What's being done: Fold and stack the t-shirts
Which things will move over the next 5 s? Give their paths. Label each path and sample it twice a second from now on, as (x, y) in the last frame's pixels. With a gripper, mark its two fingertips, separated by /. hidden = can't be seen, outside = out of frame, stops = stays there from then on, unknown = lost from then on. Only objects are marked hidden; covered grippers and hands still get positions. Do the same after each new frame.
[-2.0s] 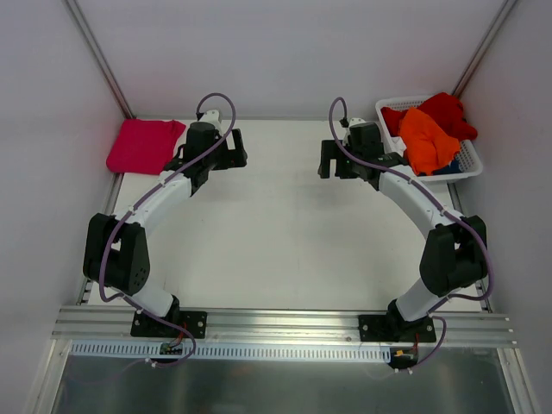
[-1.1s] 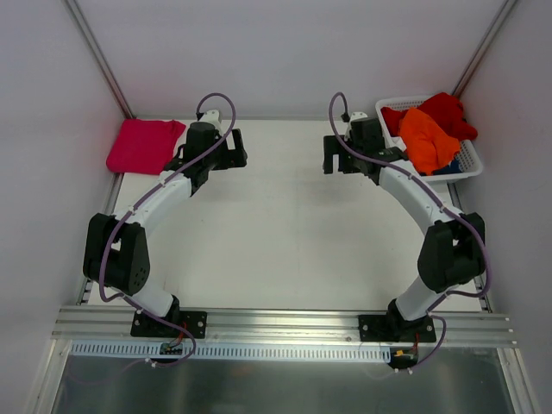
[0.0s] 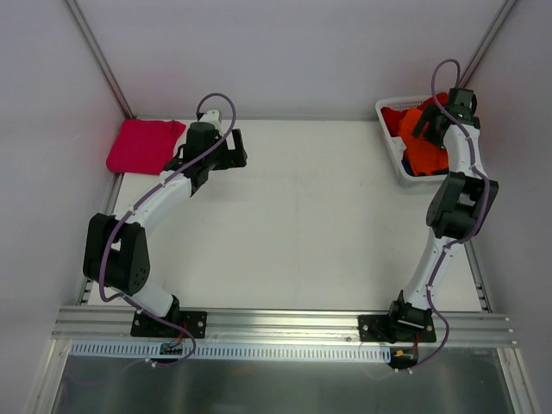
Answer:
orange t-shirt: (428, 141) (427, 142) (418, 135) (398, 127) (382, 138) (306, 146) (334, 155) (284, 160) (255, 226) stops
robot's left gripper: (218, 157)/(246, 155) (218, 157)/(246, 155) (219, 159)/(246, 156) (219, 160)/(246, 158) (218, 160)/(246, 158) (221, 161)/(248, 159) (223, 162)/(250, 160) (221, 165)/(249, 163) (220, 163)/(248, 161) (224, 185)/(252, 183) (233, 212)/(260, 212)
robot's right gripper: (416, 137)/(439, 147) (416, 144)/(419, 146) (406, 141)/(406, 141) (410, 83)/(410, 83) (397, 93)/(397, 93) (367, 109)/(367, 109) (364, 107)/(364, 107) (316, 116)/(331, 109) (317, 116)/(348, 104) (305, 165)/(330, 158) (304, 192)/(327, 188)

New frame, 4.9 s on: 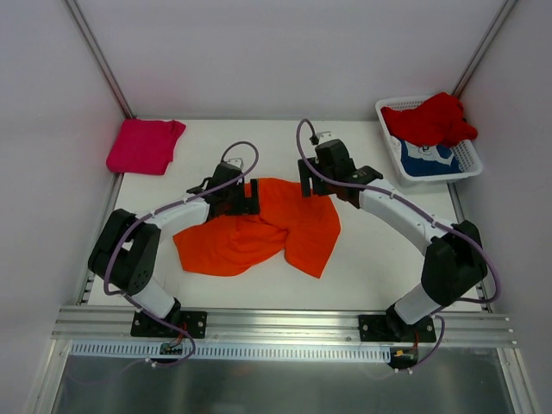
robot's left gripper: (232, 209)/(259, 208) (237, 226)/(266, 228) (225, 267)/(254, 269) (234, 262)/(242, 262) (240, 260)/(241, 260) stops
robot's right gripper: (303, 188)/(326, 183) (304, 199)/(327, 195) (309, 195)/(331, 193) (312, 206)/(330, 204) (311, 241)/(330, 238) (322, 264)/(342, 260) (307, 272)/(320, 266) (309, 264)/(309, 264) (304, 267)/(315, 263) (309, 279)/(321, 275) (301, 276)/(314, 271)

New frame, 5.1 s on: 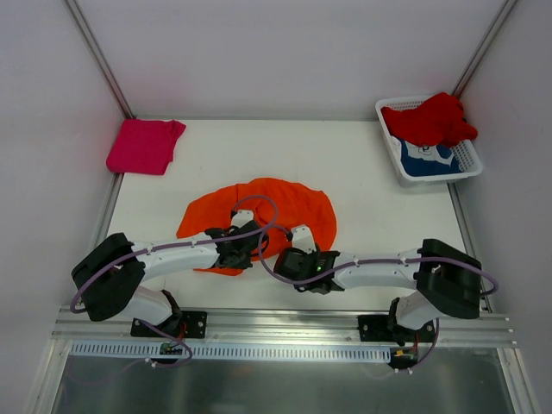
orange t-shirt: (257, 225) (256, 225) (258, 224) (263, 227) (221, 232) (200, 241) (202, 241) (202, 242) (203, 243) (204, 244) (206, 246)
robot's left gripper: (240, 261)/(242, 261) (239, 262)/(241, 262) (237, 251)/(239, 252) (220, 208)/(222, 208) (155, 180)/(157, 179) (151, 180)/(153, 180) (155, 182)/(157, 182) (155, 182)/(157, 182) (157, 183)/(159, 183) (164, 187)/(166, 187) (171, 193)/(173, 193)
robot's right gripper: (299, 275)/(312, 270) (303, 270)/(303, 270) (311, 256)/(311, 256) (328, 217)/(328, 217) (391, 186)/(391, 186) (361, 197)/(369, 196) (310, 239)/(317, 237) (265, 263)/(277, 254) (255, 267)/(268, 261) (248, 276)/(259, 276) (227, 307)/(237, 307)

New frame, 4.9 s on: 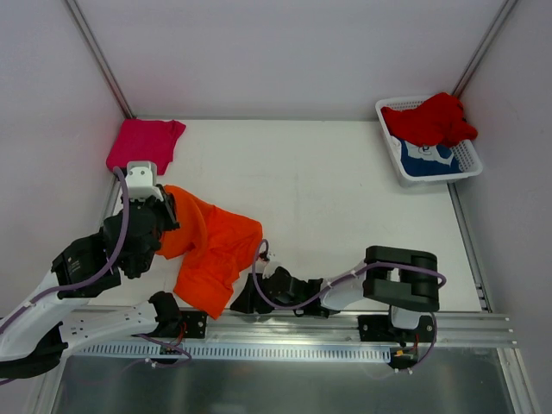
orange t-shirt: (206, 246) (206, 248) (206, 248) (206, 248) (206, 248) (210, 250) (212, 235) (241, 221) (251, 203) (260, 203) (272, 210)
robot's left gripper: (170, 192)/(172, 192) (168, 195)/(171, 195) (167, 197)/(169, 197) (167, 197)/(169, 197) (167, 197)/(169, 197) (167, 197)/(169, 197) (167, 193)/(169, 193) (146, 176)/(148, 176) (87, 149)/(89, 149) (98, 137)/(100, 137) (170, 154)/(172, 154)
robot's right gripper: (230, 306)/(240, 305) (207, 312)/(216, 310) (223, 308)/(232, 305) (224, 297)/(233, 294) (217, 301)/(223, 300) (232, 298)/(232, 298) (265, 247)/(265, 247) (351, 202)/(351, 202) (423, 170)/(423, 170) (434, 157)/(434, 157) (401, 175)/(401, 175)

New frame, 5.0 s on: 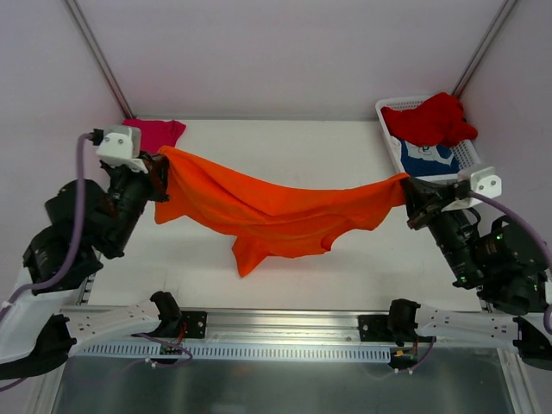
orange t-shirt: (273, 210) (265, 207) (263, 203) (265, 195) (262, 188) (262, 188) (262, 188) (262, 188) (264, 192) (276, 211) (281, 216)
robot's left gripper: (166, 153)/(168, 153) (182, 153)/(184, 154) (199, 149)/(201, 149) (208, 124)/(210, 124) (191, 121)/(218, 119) (186, 142)/(215, 138) (184, 160)/(214, 154) (180, 161)/(210, 155) (178, 161)/(208, 154) (178, 161)/(208, 155) (186, 170)/(216, 164)
robot's right gripper: (403, 174)/(403, 174) (377, 174)/(377, 174) (356, 170)/(356, 170) (350, 158)/(350, 158) (337, 157)/(354, 157) (310, 182)/(327, 179) (273, 232)/(288, 226) (233, 231)/(247, 223) (237, 244)/(251, 238) (273, 263)/(287, 261) (319, 258)/(335, 258)

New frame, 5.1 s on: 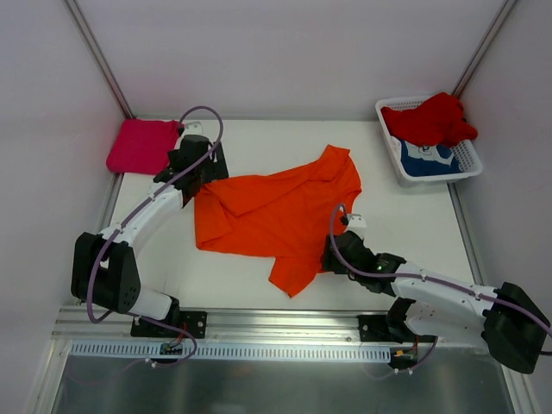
robot's left gripper: (191, 173)/(221, 168) (215, 202)/(244, 200) (227, 211)/(241, 210) (240, 209)/(241, 209) (246, 184)/(247, 184) (230, 171)/(230, 171) (215, 148)/(216, 148) (200, 146)/(227, 143) (206, 186)/(235, 183) (206, 196)/(236, 193) (207, 200)/(237, 197)
robot's right gripper: (322, 258)/(338, 259) (328, 260)/(344, 260) (328, 258)/(344, 258) (327, 257)/(343, 257) (323, 259)/(339, 259) (320, 261)/(336, 260) (318, 262)/(334, 262) (316, 263)/(331, 262) (303, 263)/(318, 261) (313, 263)/(327, 266) (340, 268)/(356, 272)

